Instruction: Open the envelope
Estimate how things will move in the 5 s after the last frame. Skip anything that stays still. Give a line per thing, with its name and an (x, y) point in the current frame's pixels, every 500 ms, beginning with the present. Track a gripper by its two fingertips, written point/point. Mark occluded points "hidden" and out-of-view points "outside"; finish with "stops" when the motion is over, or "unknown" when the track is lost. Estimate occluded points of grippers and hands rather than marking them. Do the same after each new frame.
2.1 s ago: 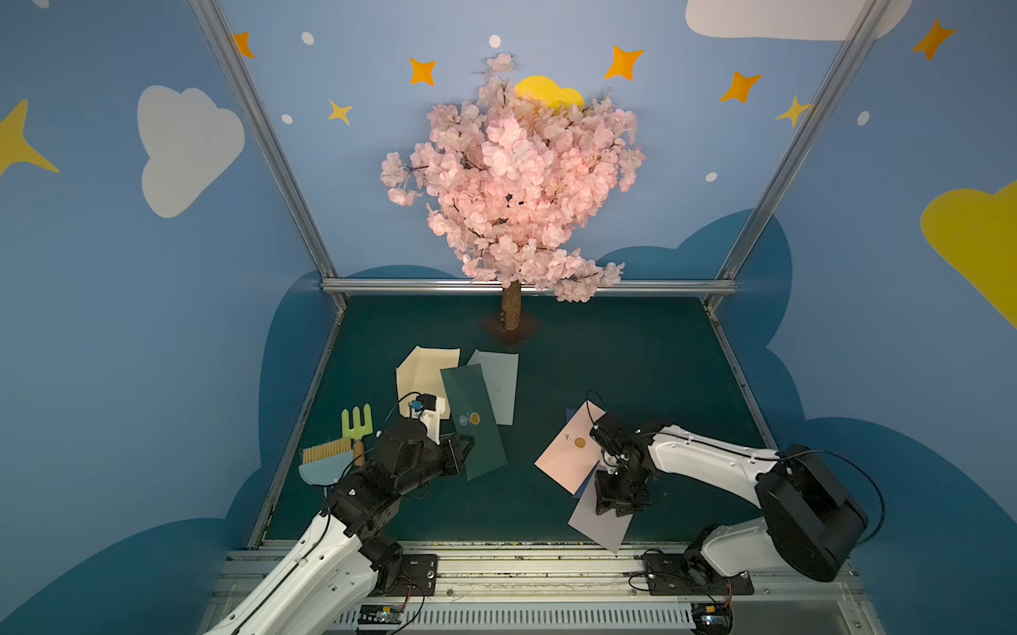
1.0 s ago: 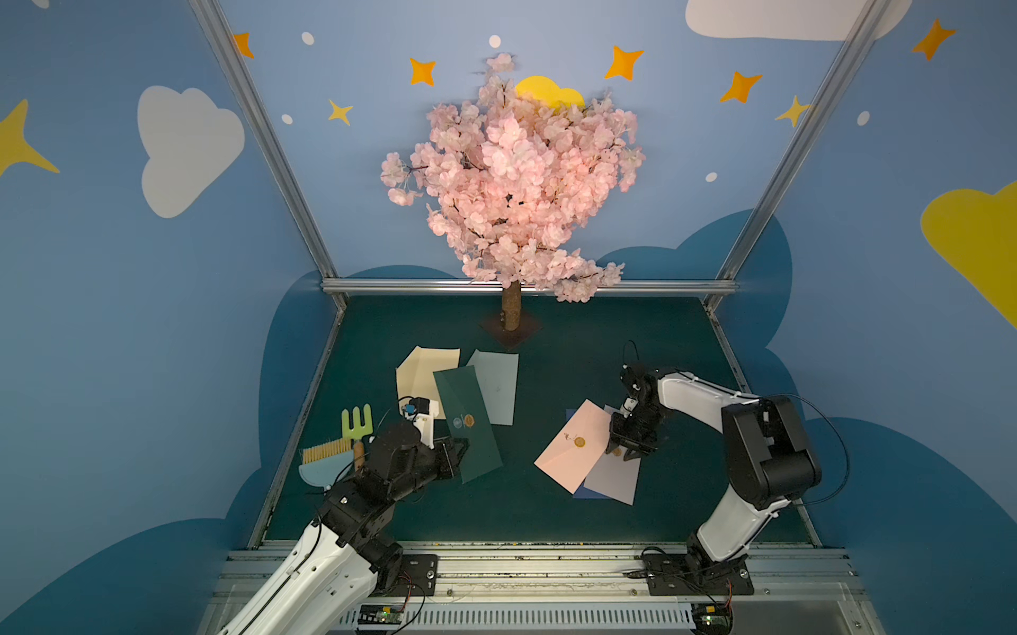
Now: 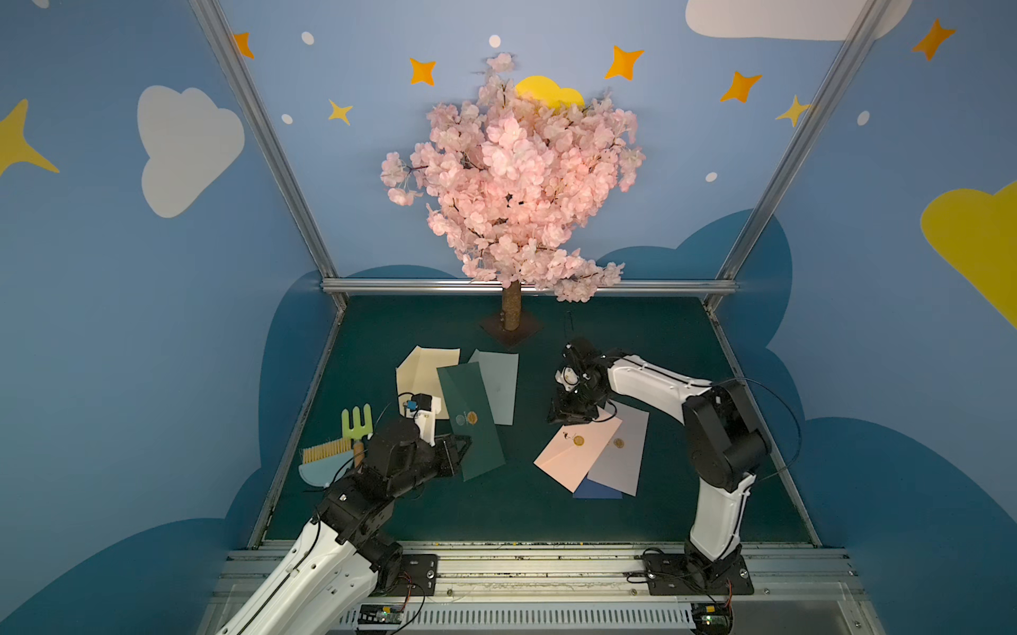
dark green envelope: (470, 419) (480, 416) (488, 413) (496, 411) (501, 407) (506, 406) (517, 414) stops
robot's left gripper: (470, 440)/(470, 440) (471, 441)/(471, 441) (481, 435)/(481, 435) (491, 432)/(491, 432) (494, 430)/(494, 430) (483, 424)/(487, 424) (454, 416)/(467, 418) (477, 424)/(494, 432) (493, 427)/(512, 438) (497, 426)/(517, 435) (485, 422)/(506, 429)
robot's right gripper: (549, 420)/(564, 422) (535, 420)/(549, 423) (533, 400)/(540, 402) (523, 391)/(523, 390) (509, 394)/(509, 393) (509, 396)/(509, 396) (521, 398)/(521, 398) stops

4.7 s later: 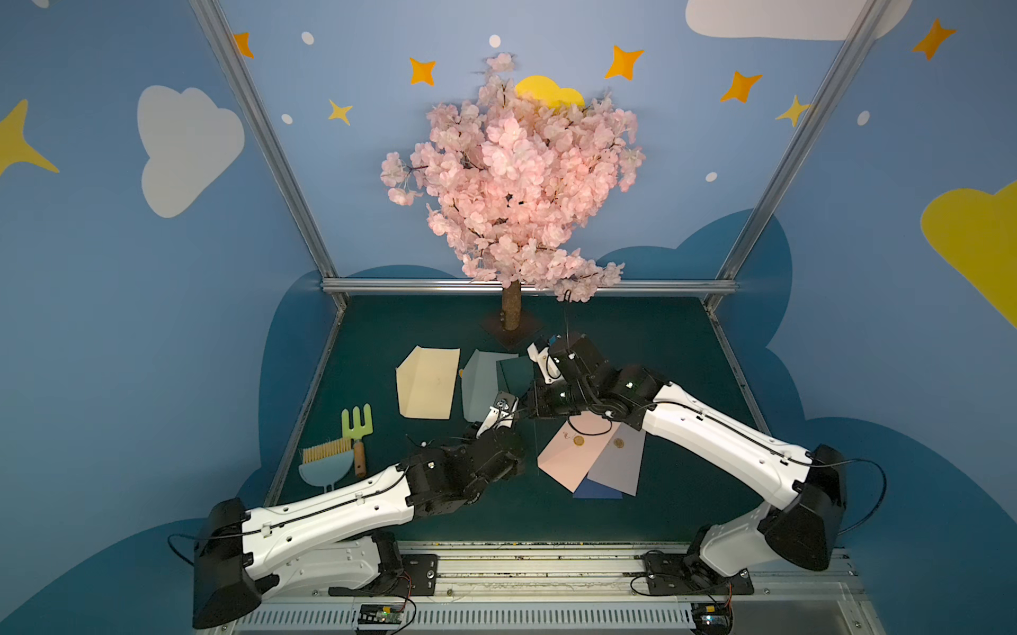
robot's left gripper: (494, 426)/(514, 434) (481, 421)/(502, 428) (468, 420)/(490, 424) (479, 425)/(500, 433) (485, 423)/(506, 431) (476, 414)/(498, 420) (467, 411)/(489, 416) (463, 410)/(486, 415) (458, 412)/(481, 416) (451, 413)/(474, 416) (448, 414)/(472, 416)

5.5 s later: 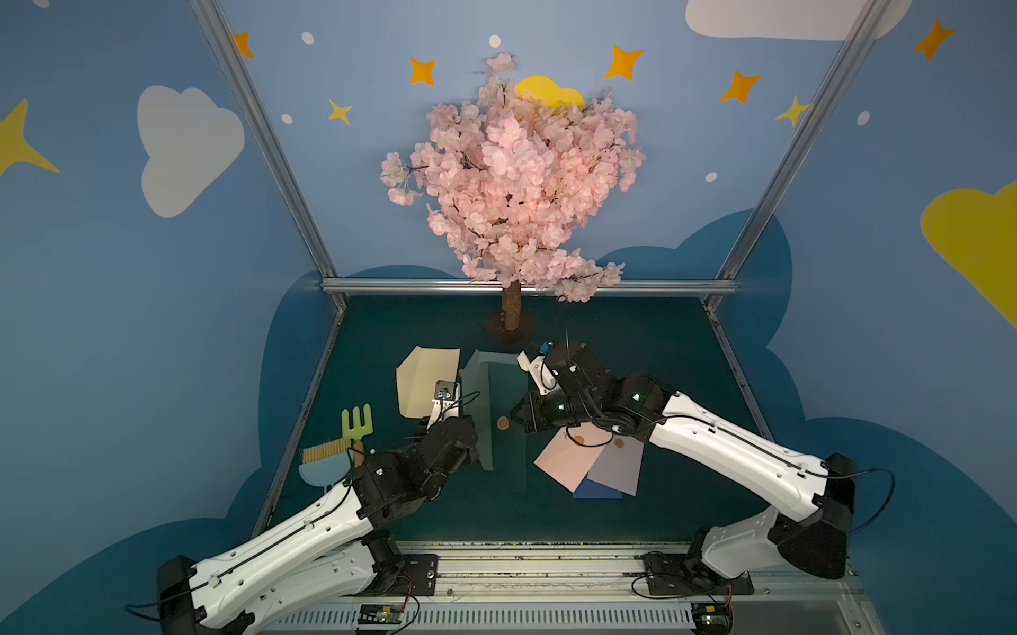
dark green envelope: (504, 424) (499, 428) (493, 438) (493, 422) (478, 414) (485, 414) (442, 433) (415, 452) (407, 462) stops
robot's left gripper: (446, 415)/(470, 418) (459, 415)/(482, 420) (437, 416)/(462, 418) (433, 423)/(458, 425) (434, 423)/(460, 426) (372, 423)/(398, 421) (372, 422)/(399, 420) (366, 426)/(395, 424) (363, 429)/(392, 427) stops
robot's right gripper: (510, 415)/(510, 415) (507, 419)/(507, 419) (499, 432)/(499, 432) (499, 416)/(499, 416) (483, 412)/(483, 412) (499, 405)/(499, 405) (448, 423)/(448, 423) (427, 445)/(427, 445) (422, 454)/(422, 454) (422, 455)/(426, 458) (428, 459)/(437, 463)

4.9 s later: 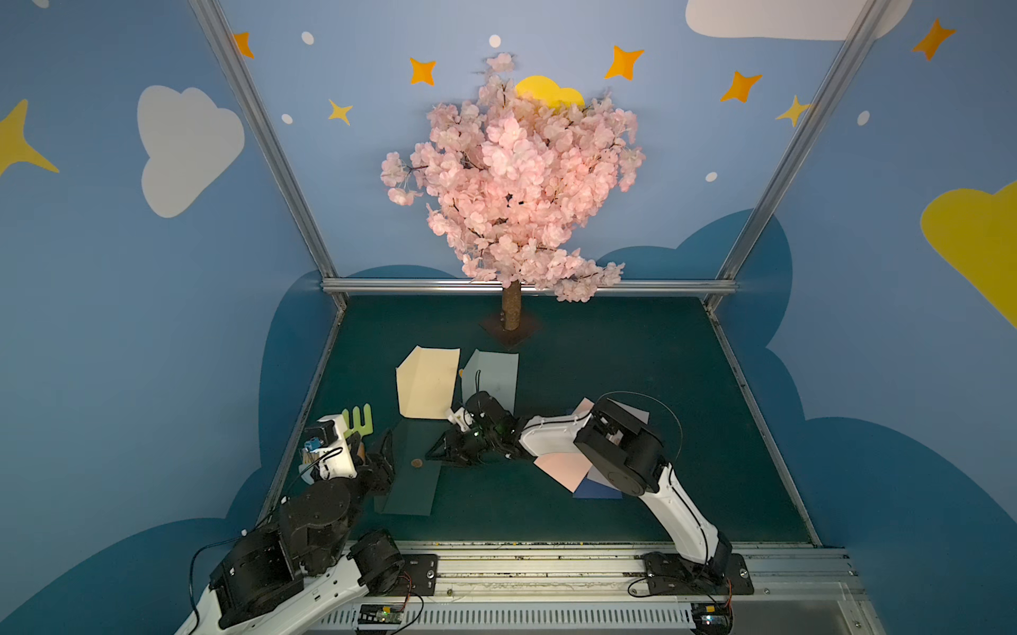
pink envelope: (578, 444) (578, 444) (578, 444) (578, 444) (578, 444) (578, 444) (577, 444) (575, 443) (576, 434) (576, 422) (569, 424)
robot's left gripper: (361, 433)/(389, 431) (361, 434)/(390, 432) (413, 412)/(445, 415) (502, 412)/(514, 414) (555, 434)/(556, 434) (561, 446)/(561, 446) (562, 450)/(562, 450) (568, 448)/(568, 448) (568, 447)/(569, 447) (552, 414)/(566, 420) (527, 424)/(545, 439)
robot's right gripper: (427, 458)/(435, 463) (439, 460)/(452, 465) (477, 445)/(493, 447) (580, 428)/(600, 435) (613, 413)/(627, 427) (609, 416)/(619, 429) (607, 416)/(615, 429) (593, 418)/(597, 425) (582, 423)/(582, 423) (584, 391)/(584, 391) (569, 402)/(569, 402)

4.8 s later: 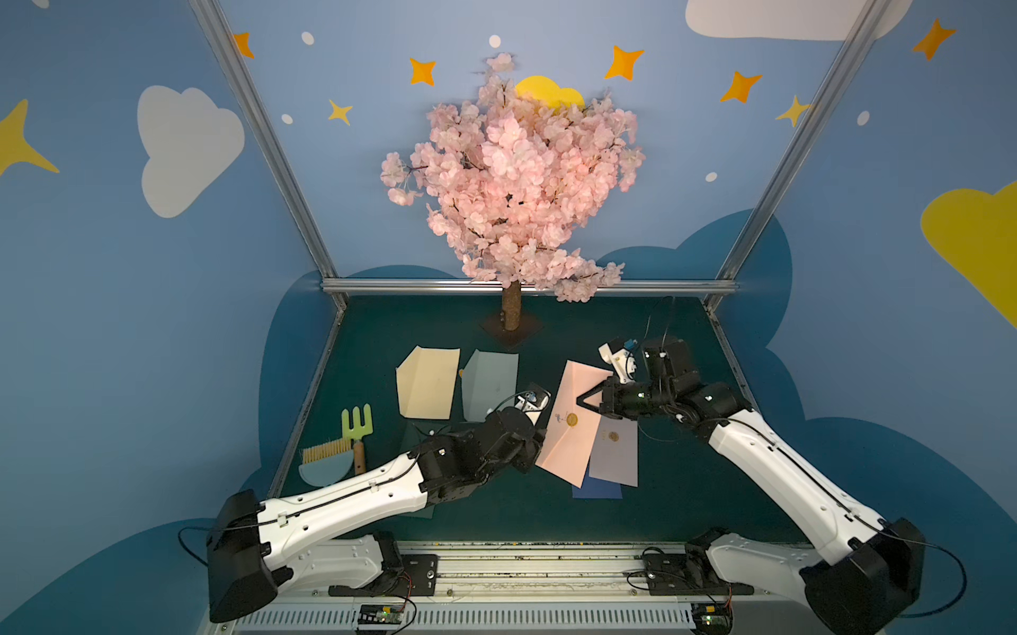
pink envelope: (574, 422) (563, 425) (556, 422) (551, 418) (546, 415) (542, 418) (532, 425) (518, 430) (505, 427) (494, 435) (488, 457)
robot's left gripper: (527, 418)/(544, 431) (528, 429)/(545, 446) (530, 424)/(549, 441) (522, 421)/(542, 435) (500, 414)/(523, 424) (494, 413)/(517, 423) (484, 412)/(508, 419) (450, 412)/(475, 416) (457, 420)/(481, 426) (433, 419)/(456, 427) (411, 419)/(437, 425)
robot's right gripper: (577, 400)/(578, 400) (560, 403)/(560, 403) (553, 401)/(553, 401) (547, 402)/(547, 402) (543, 396)/(543, 396) (541, 398)/(541, 398) (538, 406)/(539, 406) (523, 408)/(523, 408) (505, 408)/(505, 408) (505, 415)/(505, 415) (500, 436)/(500, 436)

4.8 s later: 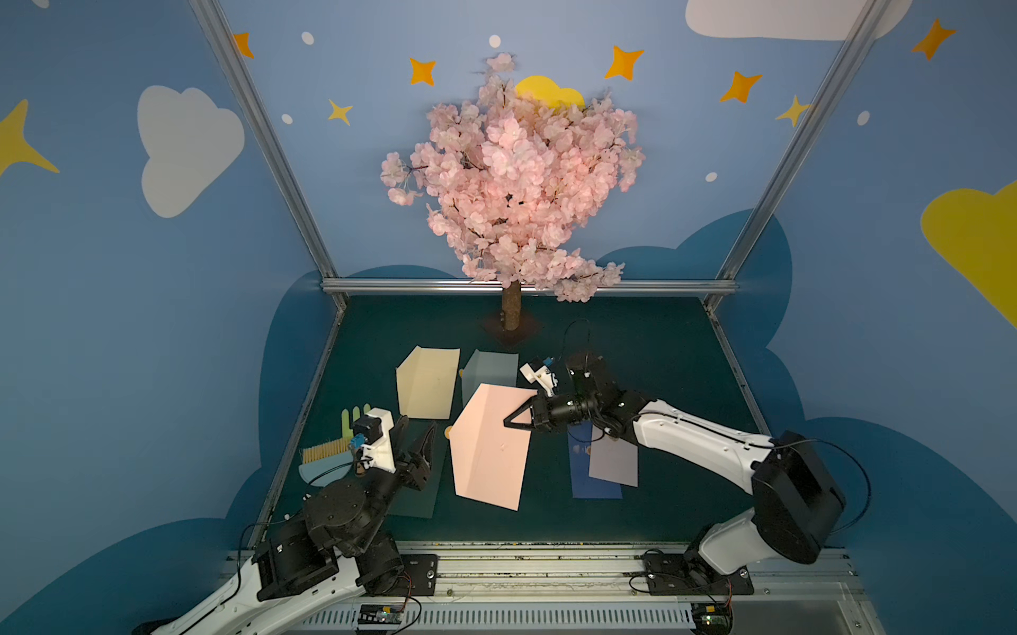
pink envelope: (489, 446) (485, 473) (478, 471) (481, 474) stops
robot's left gripper: (409, 417)/(434, 423) (414, 420)/(439, 426) (412, 421)/(438, 427) (412, 422)/(438, 428) (412, 421)/(438, 428) (449, 419)/(474, 428) (538, 420)/(557, 424) (582, 409)/(598, 407) (591, 385)/(606, 382) (586, 395)/(600, 392) (603, 405)/(614, 403)
robot's right gripper: (504, 424)/(505, 424) (497, 452)/(497, 452) (490, 451)/(491, 452) (492, 452)/(497, 456) (503, 450)/(514, 455) (541, 422)/(556, 427) (597, 434)/(614, 442) (616, 450)/(634, 461) stops

